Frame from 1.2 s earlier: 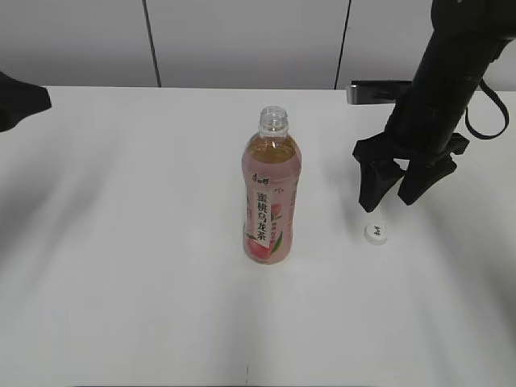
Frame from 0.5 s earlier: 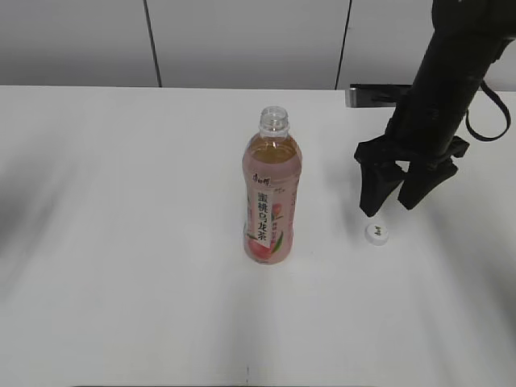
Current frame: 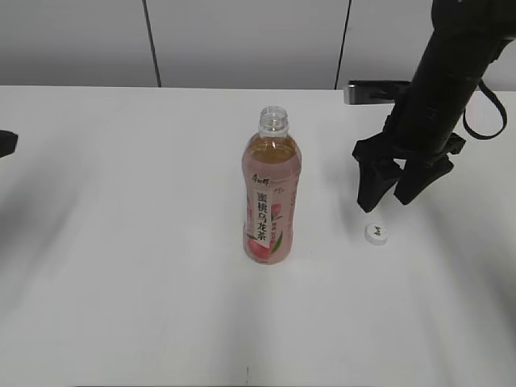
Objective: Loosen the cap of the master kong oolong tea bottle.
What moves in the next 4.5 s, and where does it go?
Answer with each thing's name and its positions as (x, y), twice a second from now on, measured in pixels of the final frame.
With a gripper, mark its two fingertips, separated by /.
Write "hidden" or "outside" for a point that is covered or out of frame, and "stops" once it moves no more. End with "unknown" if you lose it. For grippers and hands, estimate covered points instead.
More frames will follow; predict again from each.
robot's left gripper: outside/(13, 139) outside outside outside outside outside stops
robot's right gripper: (366, 209)/(396, 203) (363, 205)/(393, 199) (352, 202)/(382, 198) (392, 191)/(425, 184) (463, 209)/(497, 198) outside outside stops

